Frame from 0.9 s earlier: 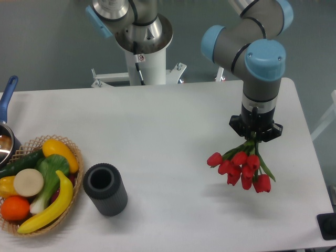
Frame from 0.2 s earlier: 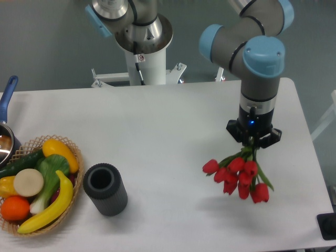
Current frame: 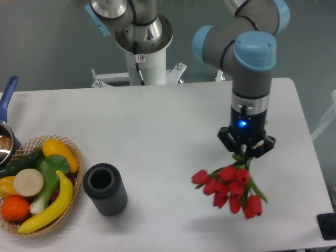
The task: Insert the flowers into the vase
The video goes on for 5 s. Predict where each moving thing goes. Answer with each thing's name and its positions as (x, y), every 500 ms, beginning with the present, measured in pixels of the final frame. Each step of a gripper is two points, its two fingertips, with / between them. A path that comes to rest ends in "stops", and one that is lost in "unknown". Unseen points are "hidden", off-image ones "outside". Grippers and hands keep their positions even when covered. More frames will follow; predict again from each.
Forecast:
red tulip bouquet: (232, 185) (192, 181) (155, 172) (123, 157) (95, 150) (74, 153) (61, 161) (64, 170) (75, 175) (89, 183) (93, 181)
gripper: (245, 165)/(245, 165) (203, 170)/(203, 170) (168, 166)/(168, 166) (136, 157)/(134, 155) (113, 153)/(112, 151) (94, 156)/(93, 155) (78, 165)/(77, 163) (83, 175)/(81, 173) (92, 176)/(89, 172) (108, 187)/(101, 178) (115, 189)/(102, 172)

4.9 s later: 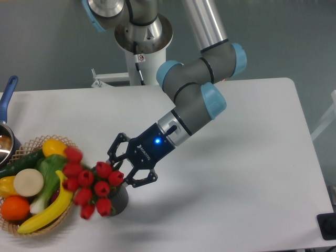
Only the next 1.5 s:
gripper: (113, 189)/(102, 174) (131, 186)/(108, 158) (165, 177)/(138, 153) (234, 167)/(203, 155)

